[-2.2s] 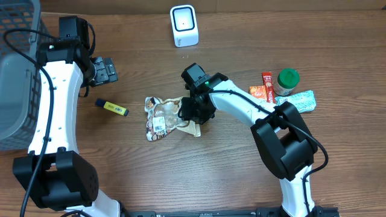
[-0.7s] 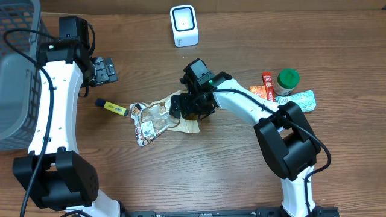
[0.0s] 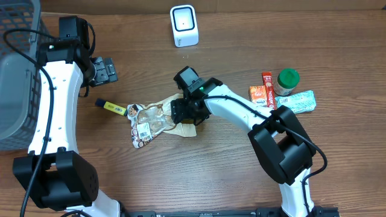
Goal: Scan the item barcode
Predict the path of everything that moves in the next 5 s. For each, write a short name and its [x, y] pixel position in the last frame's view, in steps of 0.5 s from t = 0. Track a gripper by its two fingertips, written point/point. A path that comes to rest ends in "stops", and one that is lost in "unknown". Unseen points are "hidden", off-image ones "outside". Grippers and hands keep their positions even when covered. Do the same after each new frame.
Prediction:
beige and brown snack pouch: [161, 120] [180, 121] [180, 121] [180, 121] [180, 123] [181, 123] [180, 114] [173, 85] [177, 9] hidden hidden
robot's right gripper: [173, 118]/[192, 116] [194, 116]/[213, 114] [190, 120]/[216, 118] [189, 116]/[215, 117] [191, 126]/[209, 127] [197, 123]/[203, 124] [198, 113]/[201, 113] [192, 87]/[193, 87] [203, 7]/[206, 7] outside outside

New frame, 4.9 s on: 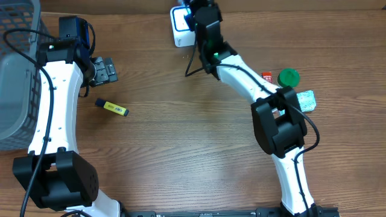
beige and brown snack pouch: hidden [196, 1] [198, 3] [192, 7] [182, 13] [185, 18] [196, 34] [227, 88] [244, 100] stops
robot's right gripper: outside [200, 0]/outside [204, 2]/[206, 1] [197, 8]/[199, 7] [184, 21]/[185, 20] [189, 23]/[190, 22] [212, 35]/[214, 34] [241, 81]/[245, 80] [235, 76]/[253, 74] [172, 86]/[187, 80] [130, 111]/[145, 98]

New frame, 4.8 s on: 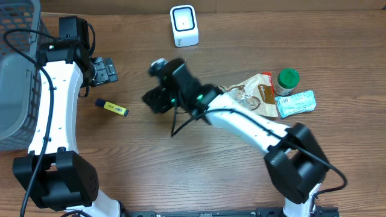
robot's right gripper: [144, 101]/[158, 91] [130, 115]/[144, 101] [121, 108]/[135, 91] [115, 102]/[127, 86] [115, 105]/[126, 89] [115, 108]/[126, 91] [109, 111]/[125, 88] [114, 118]/[127, 97] [120, 115]/[128, 103] [127, 114]/[132, 107] [116, 104]/[125, 90]

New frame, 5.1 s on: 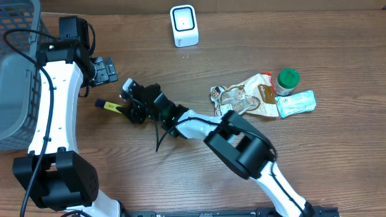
yellow highlighter with dark cap: [112, 107] [112, 107] [119, 108] [161, 104] [183, 119] [183, 119] [183, 119] [183, 119] [187, 118] stops
robot's right gripper: [119, 109]/[129, 94] [121, 114]/[124, 109] [128, 113]/[130, 110] [168, 115]/[171, 113] [185, 132]/[192, 129] [186, 122]/[199, 119] [186, 119]/[198, 117] [182, 125]/[187, 124] [185, 121]/[194, 117] [183, 108]/[194, 104] [182, 112]/[188, 109]

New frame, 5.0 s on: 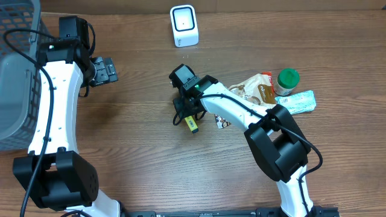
yellow highlighter with dark cap: [188, 118] [187, 121] [185, 123] [188, 123] hidden hidden hidden hidden [195, 78] [191, 75] [191, 71]
robot's left gripper: [79, 86]/[110, 77] [79, 86]/[110, 77] [79, 86]/[110, 77] [79, 86]/[110, 77] [79, 86]/[110, 77] [79, 86]/[110, 77] [79, 86]/[110, 77] [78, 86]/[110, 76] [116, 90]/[140, 80] [164, 90]/[178, 89] [166, 80]/[185, 80]
robot's right gripper: [182, 112]/[188, 109] [181, 115]/[186, 113] [178, 120]/[183, 117] [190, 115]/[195, 112] [189, 111]/[193, 109] [189, 111]/[193, 109] [187, 110]/[191, 108] [191, 68]/[196, 68] [190, 70]/[194, 70] [188, 65]/[191, 65] [186, 61]/[189, 62]

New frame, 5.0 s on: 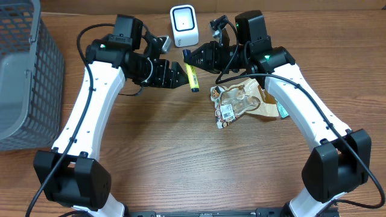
yellow highlighter with dark cap: [191, 71] [194, 66] [192, 66] [185, 67] [182, 66] [172, 68] [179, 63] [184, 62] stops
robot's left gripper: [166, 80]/[185, 80] [155, 79]/[171, 77] [183, 81]/[196, 84] [182, 80]/[193, 82] [184, 81]/[185, 81] [175, 85]/[175, 85] [184, 77]/[184, 77] [190, 77]/[190, 77] stops
robot's right gripper: [186, 61]/[189, 62] [191, 56]/[194, 57] [189, 57]/[192, 59] [180, 58]/[183, 60] [181, 57]/[185, 59] [184, 54]/[191, 59] [204, 52]/[203, 52] [189, 53]/[189, 53] [182, 48]/[182, 48] stops

